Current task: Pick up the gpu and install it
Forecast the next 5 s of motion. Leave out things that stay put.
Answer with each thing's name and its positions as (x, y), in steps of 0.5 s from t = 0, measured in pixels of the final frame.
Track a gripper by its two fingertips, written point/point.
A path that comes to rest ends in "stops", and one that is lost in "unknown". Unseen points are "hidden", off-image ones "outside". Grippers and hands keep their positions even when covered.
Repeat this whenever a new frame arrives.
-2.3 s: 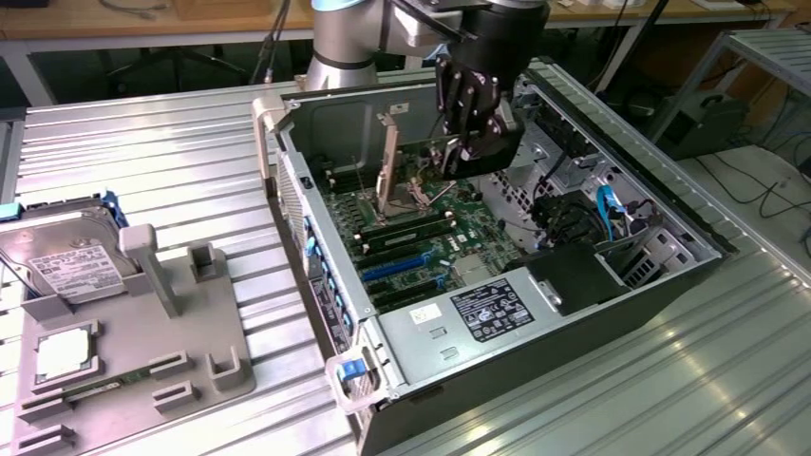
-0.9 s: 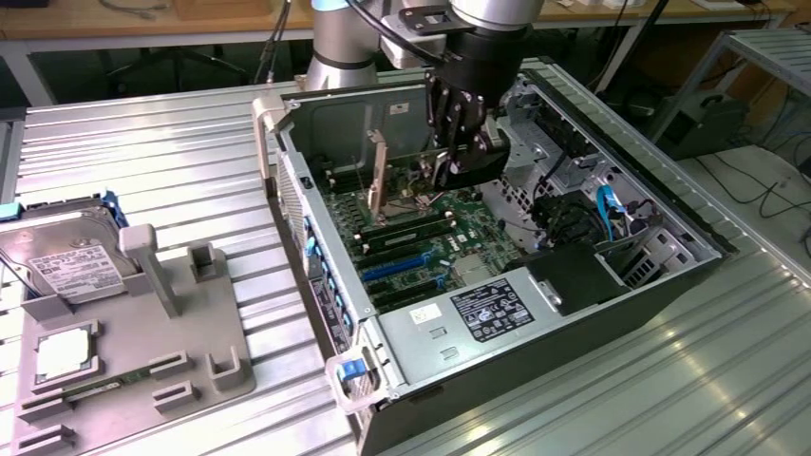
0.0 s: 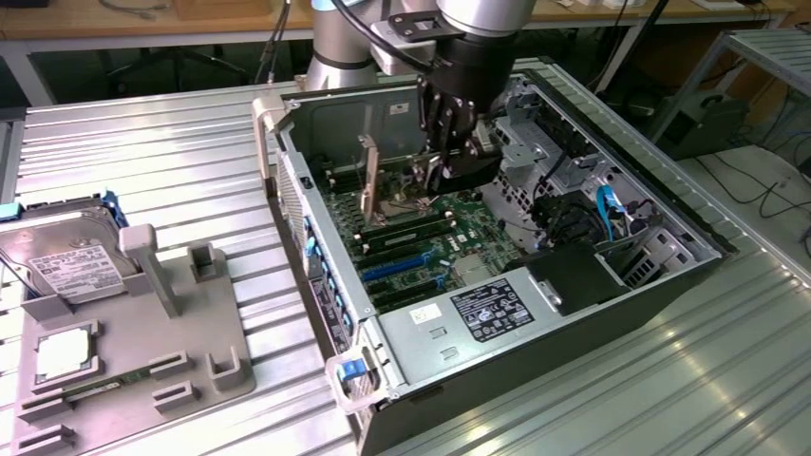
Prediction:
graphics card with metal bracket: (432, 181) (430, 184) (427, 188) (425, 192) (424, 196) (422, 200) (421, 204) (421, 207) (420, 211) stops
gripper: (435, 172)/(443, 185) (432, 174)/(440, 187) (431, 178)/(438, 190) (429, 183)/(437, 196) (427, 189)/(435, 201) (425, 191)/(432, 204) (426, 196)/(433, 209) (423, 200)/(430, 213) (422, 203)/(429, 216) (424, 208)/(431, 221) (424, 210)/(431, 223)

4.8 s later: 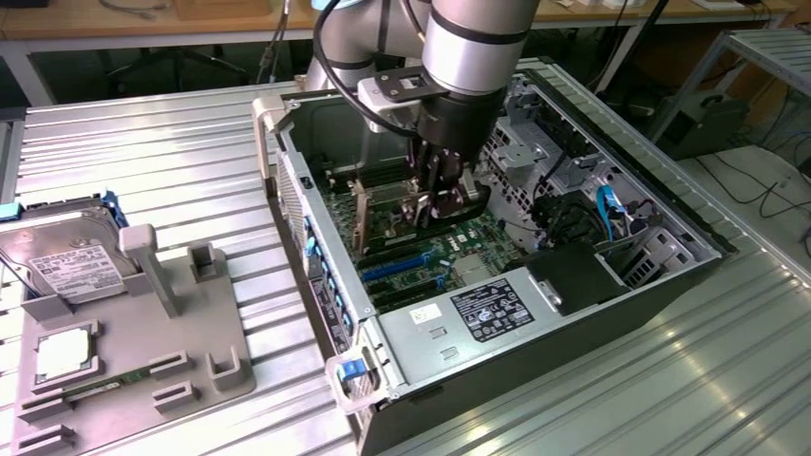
graphics card with metal bracket: (421, 215) (420, 217) (419, 219) (418, 220) (417, 221) (416, 222) (416, 222) (415, 223) (413, 226) (410, 231) (407, 236)
gripper: (424, 209)/(431, 222) (423, 210)/(431, 223) (423, 211)/(430, 224) (422, 212)/(429, 226) (421, 213)/(428, 226) (419, 213)/(426, 227) (418, 214)/(425, 227) (417, 215)/(424, 228) (414, 219)/(421, 232) (404, 230)/(411, 243) (404, 241)/(411, 253)

